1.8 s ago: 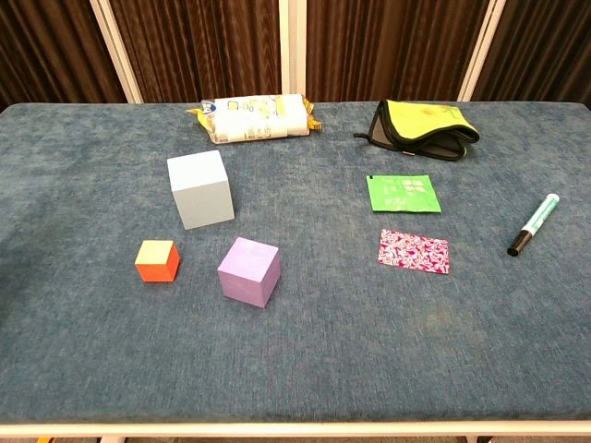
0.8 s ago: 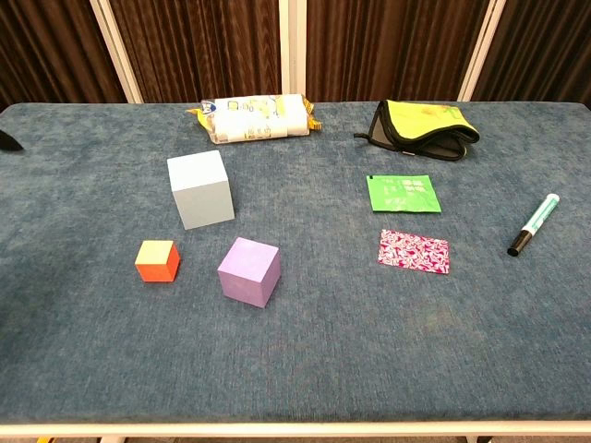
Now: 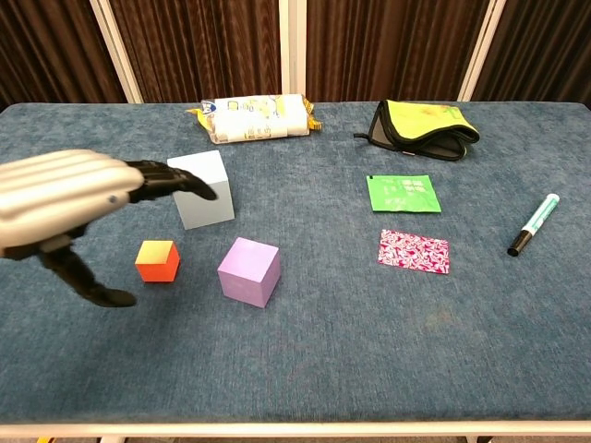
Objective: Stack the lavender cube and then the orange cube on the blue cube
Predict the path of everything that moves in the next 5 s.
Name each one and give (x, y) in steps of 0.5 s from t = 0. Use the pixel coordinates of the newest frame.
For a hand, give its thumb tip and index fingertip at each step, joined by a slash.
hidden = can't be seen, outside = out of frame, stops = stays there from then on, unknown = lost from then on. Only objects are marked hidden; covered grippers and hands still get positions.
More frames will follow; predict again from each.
lavender cube: (249, 271) (249, 271) (249, 271) (249, 271) (248, 270) (237, 240) (206, 162) (195, 130) (195, 139) (194, 149) (193, 155)
robot hand: (135, 300)/(216, 197) (178, 305)/(256, 216) (212, 306)/(285, 231) (225, 297)/(288, 238) (233, 286)/(283, 236) (223, 255)/(269, 202) (195, 175)/(233, 121) (191, 139)/(215, 90) (193, 146)/(214, 101) (192, 156)/(211, 113) (192, 167)/(212, 122)

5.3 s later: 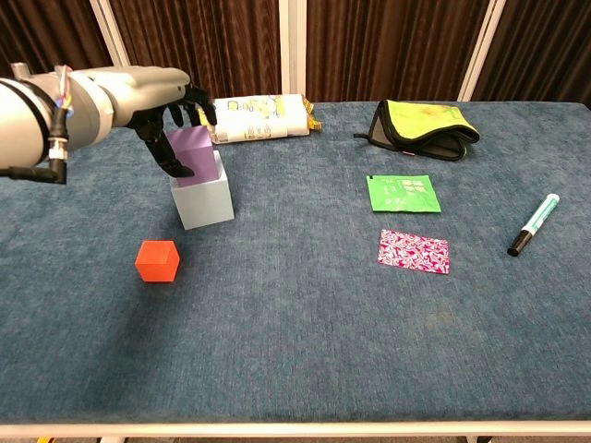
orange cube: (158, 261) (158, 261) (158, 261) (158, 261) (158, 261) (158, 261) (158, 261) (158, 261) (150, 255) (134, 243) (56, 150)
robot hand: (193, 174)/(214, 124) (134, 134)/(161, 50) (53, 161)/(95, 91) (42, 263)/(100, 209) (98, 268)/(134, 213) (123, 276)/(153, 224) (135, 274)/(162, 226) (145, 277)/(171, 229) (141, 271)/(163, 227) (129, 255)/(146, 216) (52, 160)/(66, 120)

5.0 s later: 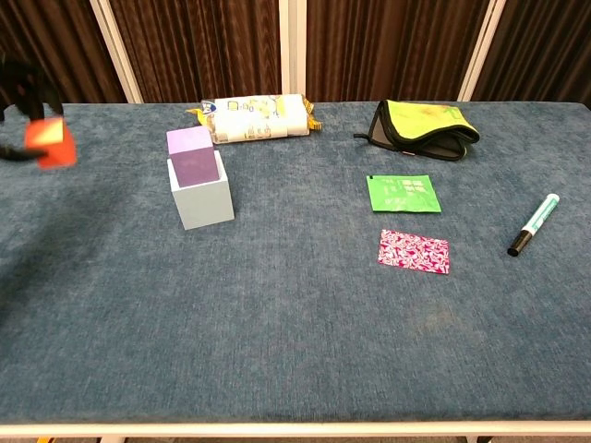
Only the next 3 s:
orange cube: (51, 143) (135, 81) (190, 107) (186, 114) (179, 121) (181, 126) (180, 126)
robot hand: (47, 153)/(61, 113) (132, 90)/(151, 50) (189, 115)/(201, 79) (186, 120)/(195, 87) (179, 126)/(189, 94) (180, 133)/(192, 99) (177, 140)/(195, 100)

